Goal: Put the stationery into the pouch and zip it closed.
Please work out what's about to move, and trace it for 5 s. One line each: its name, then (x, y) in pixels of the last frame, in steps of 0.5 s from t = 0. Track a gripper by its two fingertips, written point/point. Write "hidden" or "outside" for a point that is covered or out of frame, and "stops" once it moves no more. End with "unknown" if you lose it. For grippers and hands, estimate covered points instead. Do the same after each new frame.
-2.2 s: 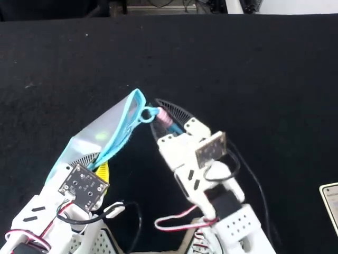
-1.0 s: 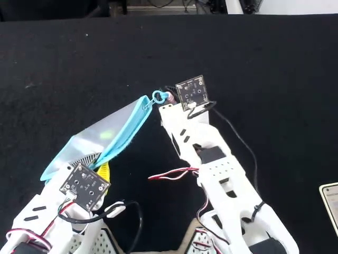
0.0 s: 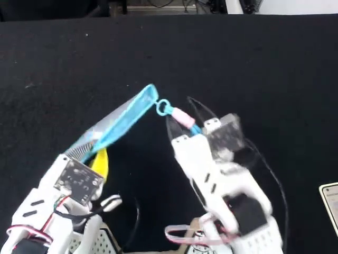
clear pouch with blue trim: (109, 126) (105, 76) (95, 78) (117, 99) (134, 116) (132, 115) (148, 125) (158, 127) (159, 121) (162, 138) (162, 142)
left gripper: (96, 141)/(102, 144) (84, 97)/(91, 101) (84, 98)/(93, 103) (110, 113)/(121, 121) (130, 125)/(143, 135) (128, 125)/(141, 135) (140, 116)/(155, 128) (128, 105)/(141, 110) (111, 111)/(123, 115) (94, 127)/(110, 133) (94, 148)/(106, 152)
right gripper: (167, 115)/(188, 97) (205, 111)/(227, 104) (190, 121)/(216, 111) (188, 127)/(208, 120) (186, 132)/(202, 128) (186, 132)/(202, 128) (186, 132)/(202, 128) (186, 132)/(202, 127) (182, 118)/(189, 115) (176, 116)/(182, 112) (179, 139)/(186, 135)

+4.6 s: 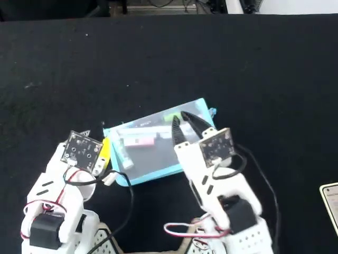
left gripper: (90, 131)/(108, 137) (95, 152)/(106, 156) (79, 166)/(87, 167) (64, 168)/(71, 168) (55, 169)/(63, 169) (55, 169)/(63, 169) (58, 169)/(65, 169) (69, 167)/(76, 168) stops
right gripper: (175, 115)/(181, 111) (180, 145)/(187, 141) (202, 155)/(210, 153) (217, 158)/(224, 158) stops

